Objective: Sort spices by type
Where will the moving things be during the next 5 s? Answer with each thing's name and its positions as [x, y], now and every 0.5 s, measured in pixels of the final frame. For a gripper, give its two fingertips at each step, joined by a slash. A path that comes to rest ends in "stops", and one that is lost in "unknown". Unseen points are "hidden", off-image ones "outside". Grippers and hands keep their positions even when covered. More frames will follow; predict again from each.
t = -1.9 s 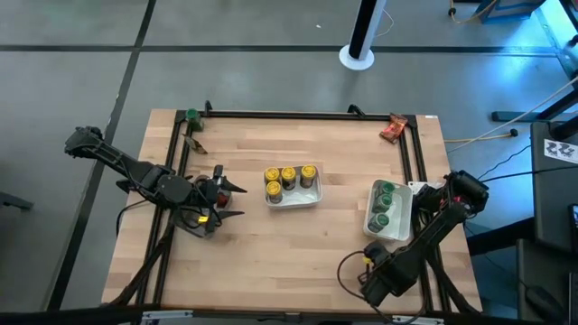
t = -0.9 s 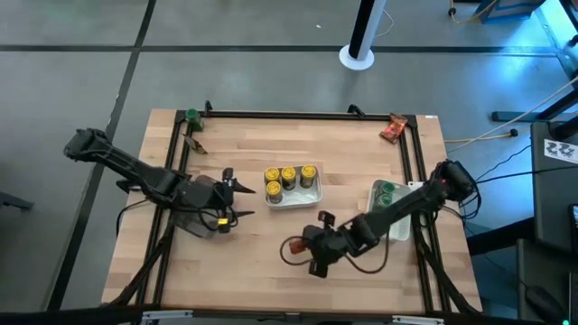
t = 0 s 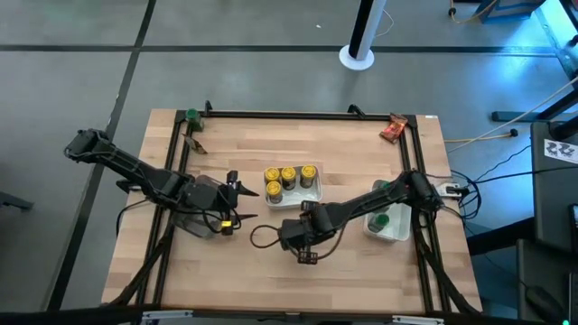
red spice packet: hidden hidden hidden hidden [300, 242] [300, 242] [300, 242] [300, 242] [299, 242] [294, 244] [288, 246]
robot's left gripper: [259, 197]/[258, 215] [259, 197]/[257, 215] [259, 197]/[257, 215] [259, 197]/[257, 215] [266, 209]/[264, 226] [288, 231]/[284, 249] [302, 227]/[300, 244] [304, 231]/[302, 247] [303, 237]/[303, 239] [294, 238]/[294, 238] [290, 237]/[290, 237]
robot's right gripper: [303, 236]/[303, 235] [304, 240]/[305, 238] [302, 245]/[303, 238] [307, 242]/[308, 234] [318, 250]/[319, 241] [333, 252]/[336, 244] [339, 244]/[343, 237] [333, 241]/[338, 235] stops

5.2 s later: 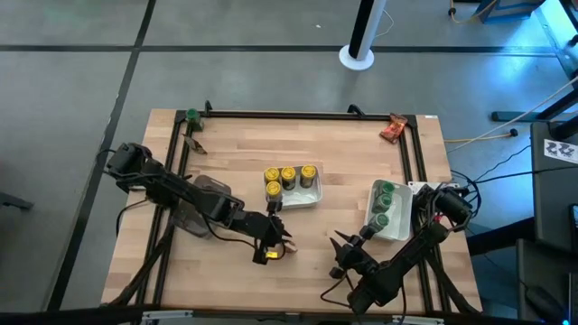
red spice packet: [288, 246] [290, 246] [291, 246] [290, 246] [289, 246] [286, 244] [278, 240] [269, 236] [252, 227] [232, 216] hidden
robot's left gripper: [291, 238]/[290, 241] [292, 239]/[288, 254] [292, 238]/[288, 253] [290, 238]/[286, 253] [289, 236]/[286, 250] [291, 237]/[288, 252] [290, 243]/[289, 248] [283, 243]/[283, 245] [250, 222]/[249, 223] [225, 208]/[225, 210] [218, 204]/[218, 205]

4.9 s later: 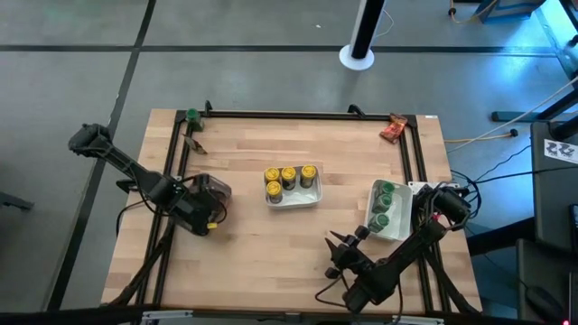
robot's left gripper: [218, 204]/[218, 205] [217, 203]/[217, 204] [216, 204]/[216, 206] [215, 205]/[216, 207] [215, 205]/[216, 209] [213, 201]/[216, 210] [216, 187]/[219, 196] [210, 156]/[215, 163] [198, 139]/[202, 147] [194, 137]/[195, 145] [195, 134]/[194, 142]

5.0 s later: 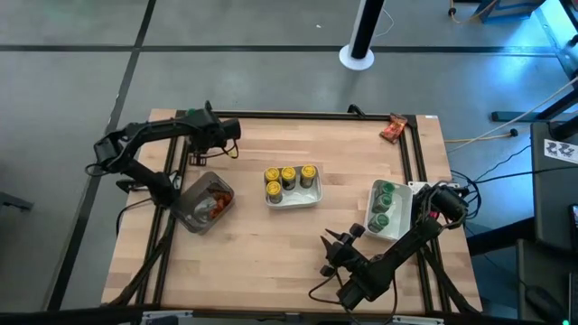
robot's left gripper: [195, 134]/[194, 142] [188, 136]/[188, 144] [189, 139]/[189, 142] [193, 138]/[193, 138] [190, 140]/[190, 140] [188, 139]/[188, 139] [198, 141]/[198, 141] [217, 141]/[217, 141] [241, 139]/[246, 149] [243, 144]/[248, 155] [242, 150]/[248, 159]

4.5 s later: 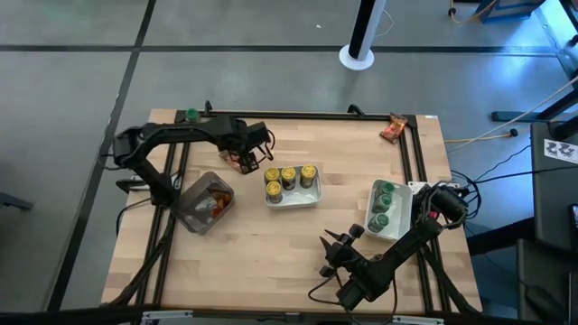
red-orange spice packet: [234, 160] [235, 160] [236, 161] [236, 161] [236, 161] hidden hidden hidden [210, 183] [208, 194] [206, 205]
robot's left gripper: [243, 144]/[248, 155] [242, 150]/[248, 159] [243, 157]/[249, 166] [242, 161]/[248, 169] [244, 164]/[244, 165] [243, 167]/[243, 167] [244, 161]/[244, 161] [238, 164]/[238, 164] [219, 184]/[219, 184] [206, 206]/[206, 206] [206, 216]/[206, 216]

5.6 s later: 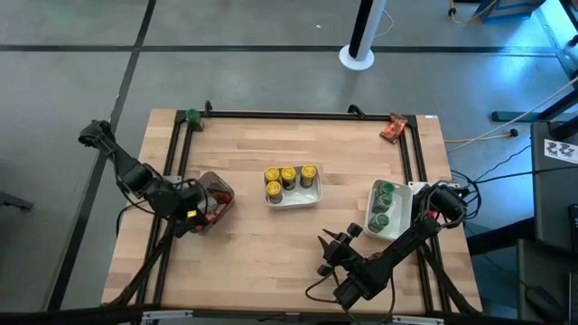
robot's left gripper: [209, 223]/[209, 223] [208, 222]/[208, 222] [207, 220]/[207, 225] [206, 199]/[205, 205] [206, 153]/[208, 161] [205, 134]/[211, 146] [205, 87]/[219, 98] [194, 79]/[207, 88] [190, 103]/[199, 113] [189, 102]/[200, 110] [189, 108]/[198, 117]
robot's right gripper: [319, 236]/[323, 230] [319, 236]/[323, 230] [319, 236]/[323, 230] [318, 236]/[323, 230] [318, 235]/[323, 229] [317, 232]/[321, 226] [317, 212]/[322, 206] [320, 186]/[325, 181] [321, 180]/[326, 175] stops

